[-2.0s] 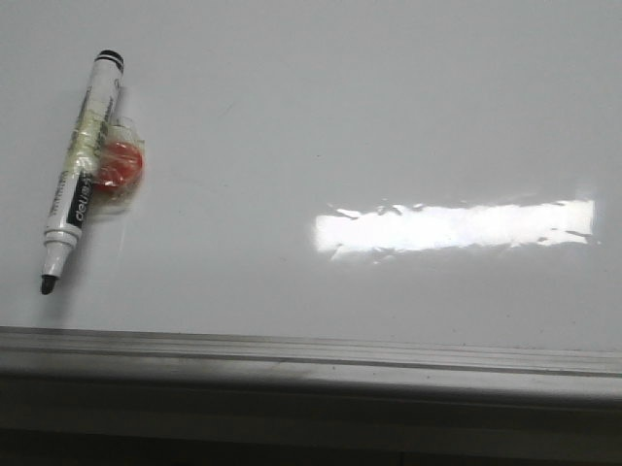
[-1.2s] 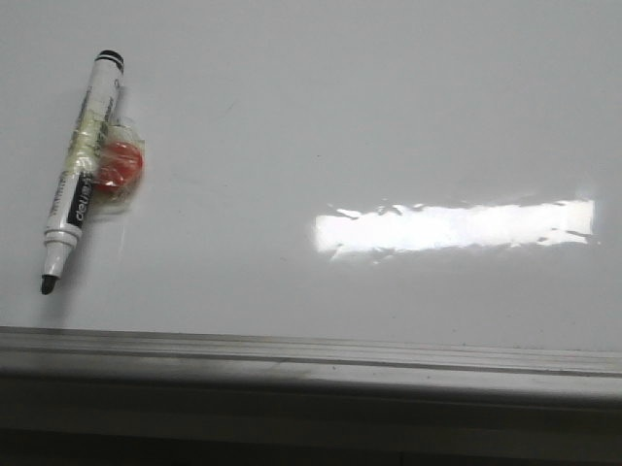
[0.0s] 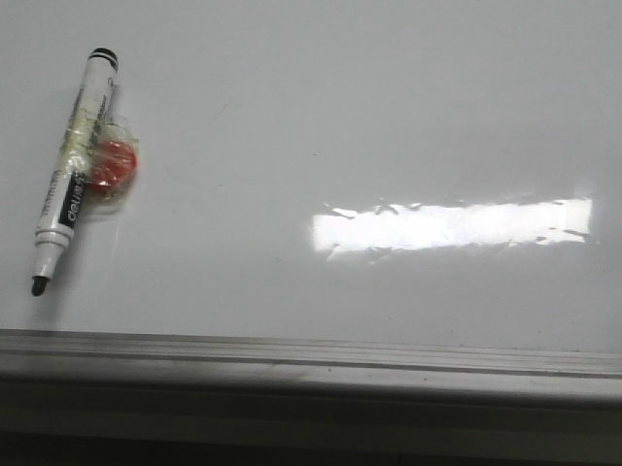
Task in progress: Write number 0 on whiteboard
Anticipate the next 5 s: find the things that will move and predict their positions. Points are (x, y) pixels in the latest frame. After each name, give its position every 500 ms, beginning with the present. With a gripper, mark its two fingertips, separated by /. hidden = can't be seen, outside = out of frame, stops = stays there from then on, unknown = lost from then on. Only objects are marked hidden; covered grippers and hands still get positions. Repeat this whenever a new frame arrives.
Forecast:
white marker with taped red magnet: (79, 166) (79, 167) (79, 169) (76, 172) (64, 161) (54, 98) (46, 45) (45, 37) (46, 31) (131, 22) (343, 9)
left gripper: outside outside outside (83, 201)/(29, 215) (89, 223)/(47, 235) outside outside outside outside outside outside

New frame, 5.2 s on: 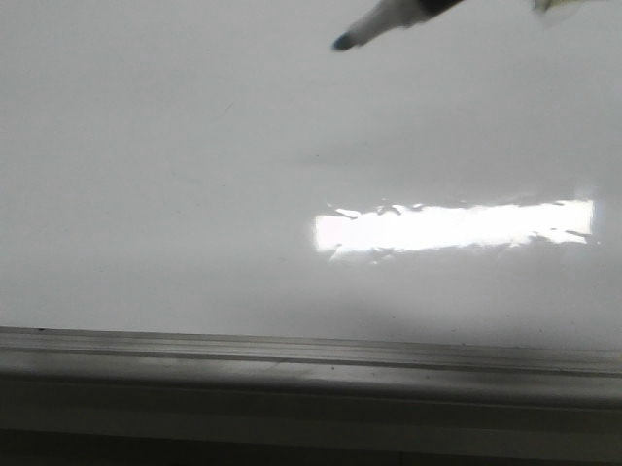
white marker with taped red magnet: (428, 4) (539, 2) (460, 3) (461, 15) (447, 53) (460, 102) (526, 76) (497, 44) (440, 23) (429, 26) hidden
right gripper: outside outside outside outside (437, 35)/(454, 31) (450, 83)/(468, 79) (525, 54)/(541, 51) (498, 25)/(514, 22) (440, 9)/(456, 5) (428, 12)/(445, 7) outside

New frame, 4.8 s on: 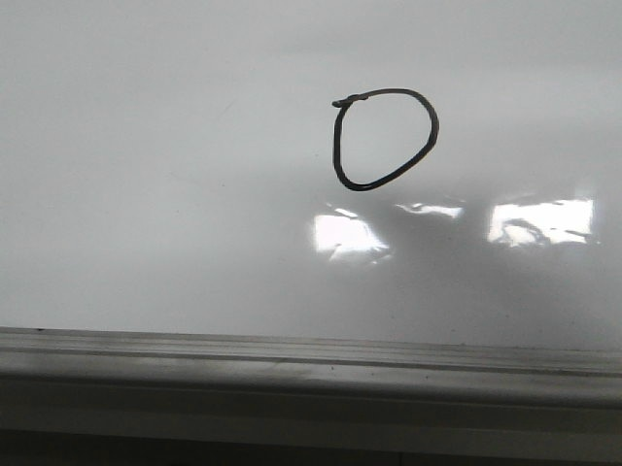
white marker with taped red magnet: hidden (126, 8) hidden hidden hidden hidden hidden (115, 12) (201, 44) (211, 64) (214, 66)
left gripper: outside outside outside outside outside outside outside outside (216, 105)/(184, 117) (224, 123)/(193, 133) (228, 120)/(194, 130)

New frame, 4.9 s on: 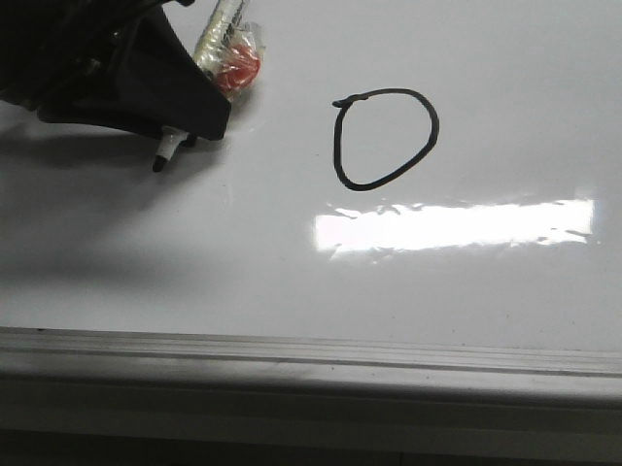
white marker with taped red magnet: (211, 64) (227, 72) (226, 74) (226, 74) (226, 74) (226, 74) (226, 74) (226, 74) (226, 74) (226, 74) (220, 74)
left gripper: (224, 122)/(193, 132) (241, 111)/(194, 124) (233, 42)/(142, 79) outside outside outside outside outside outside outside outside

